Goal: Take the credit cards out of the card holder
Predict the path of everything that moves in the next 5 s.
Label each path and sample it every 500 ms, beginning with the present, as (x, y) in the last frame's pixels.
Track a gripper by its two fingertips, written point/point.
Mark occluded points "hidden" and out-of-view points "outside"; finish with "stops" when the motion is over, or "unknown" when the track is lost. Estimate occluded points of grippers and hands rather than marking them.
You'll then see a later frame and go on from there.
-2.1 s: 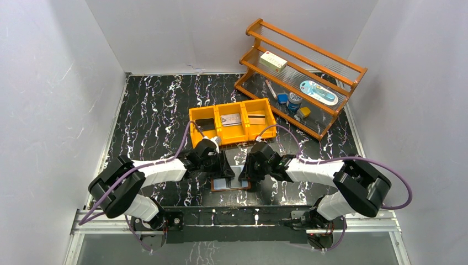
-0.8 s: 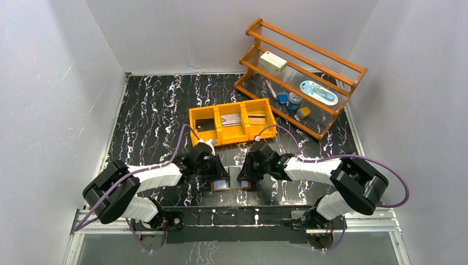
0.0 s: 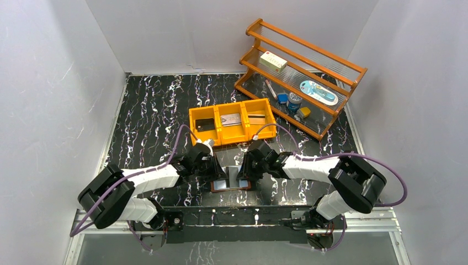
black card: (233, 176) (230, 176) (229, 176) (227, 175) (226, 174) (222, 168) (210, 161) (200, 151) (197, 135) hidden hidden
left gripper: (225, 176)/(223, 173) (223, 176)/(222, 173) (224, 176)/(222, 172) (224, 176)/(223, 172) (224, 175)/(222, 171) (221, 170)/(219, 167) (211, 163)/(209, 160) (202, 155)/(200, 150) (198, 139)/(198, 135) (201, 130)/(203, 127) (204, 130)/(206, 127)
right gripper: (237, 179)/(239, 173) (235, 176)/(237, 171) (232, 175)/(235, 170) (232, 177)/(235, 172) (232, 177)/(235, 172) (234, 175)/(237, 170) (230, 175)/(234, 169) (228, 174)/(232, 168) (232, 169)/(236, 164) (237, 168)/(241, 163) (239, 169)/(243, 164)

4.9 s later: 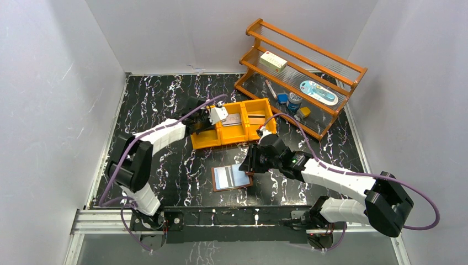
left gripper: (204, 130)/(205, 127) (205, 129)/(207, 126) (204, 131)/(207, 126) (203, 134)/(205, 129) (211, 145)/(206, 137) (217, 159)/(208, 149) (220, 171)/(215, 162) (222, 179)/(218, 171) stops
right gripper: (239, 169)/(243, 164) (241, 171)/(244, 165) (242, 173)/(246, 168) (240, 174)/(243, 168) (232, 174)/(236, 168) (227, 176)/(230, 170) stops

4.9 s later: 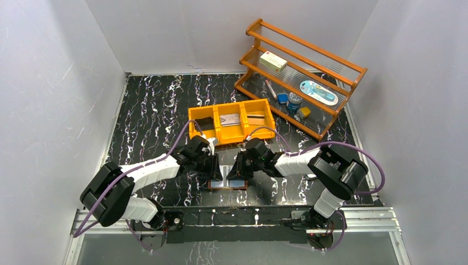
silver card with dark stripe: (221, 176) (221, 176) (221, 176) (223, 176) (226, 176) (229, 176) (230, 176) (230, 176) (230, 176) (231, 176) (234, 169)
right gripper: (227, 178)/(230, 173) (228, 178)/(231, 173) (228, 178)/(231, 173) (230, 178)/(233, 173) (234, 178)/(237, 173) (236, 178)/(239, 173) (236, 178)/(239, 173) (234, 178)/(237, 172) (232, 177)/(236, 172) (232, 176)/(235, 173) (236, 169)/(239, 167)

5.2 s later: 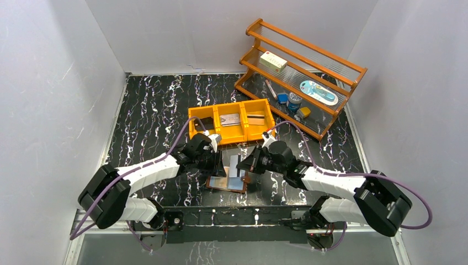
silver card with dark stripe: (235, 166) (241, 158) (244, 137) hidden hidden hidden hidden hidden hidden (230, 120) (230, 119)
left gripper: (226, 176)/(222, 170) (216, 165)/(213, 156) (190, 152)/(186, 140) (186, 154)/(182, 142) stops
right gripper: (237, 167)/(240, 165) (242, 159)/(245, 157) (247, 141)/(248, 138) (235, 129)/(237, 126) (226, 123)/(228, 120) (222, 123)/(225, 120) (222, 124)/(224, 121) (222, 125)/(224, 121) (223, 125)/(228, 121) (224, 130)/(232, 129) (213, 172)/(221, 172)

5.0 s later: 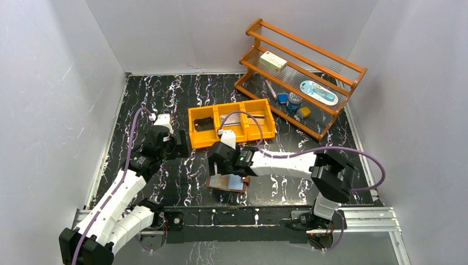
left gripper: (188, 156)/(184, 143) (188, 156)/(184, 143) (188, 156)/(184, 143) (189, 156)/(185, 143) (193, 156)/(189, 143) (207, 161)/(199, 150) (211, 167)/(202, 157) (211, 170)/(202, 160) (211, 171)/(203, 161) (210, 173)/(203, 164) (214, 177)/(206, 168)

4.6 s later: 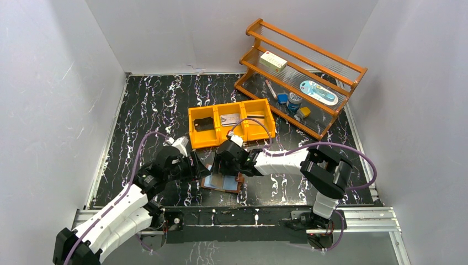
left gripper: (210, 173)/(203, 164) (215, 179)/(208, 170) (218, 180)/(211, 172) (220, 181)/(214, 173) (220, 179)/(215, 170) (219, 176)/(216, 168) (226, 176)/(222, 168) (227, 176)/(224, 169) (225, 179)/(221, 172) (223, 180)/(219, 174) (222, 180)/(217, 174)
right gripper: (213, 173)/(219, 174) (213, 172)/(219, 174) (213, 169)/(221, 171) (214, 166)/(223, 168) (219, 170)/(227, 172) (224, 175)/(231, 176) (228, 179)/(233, 180) stops

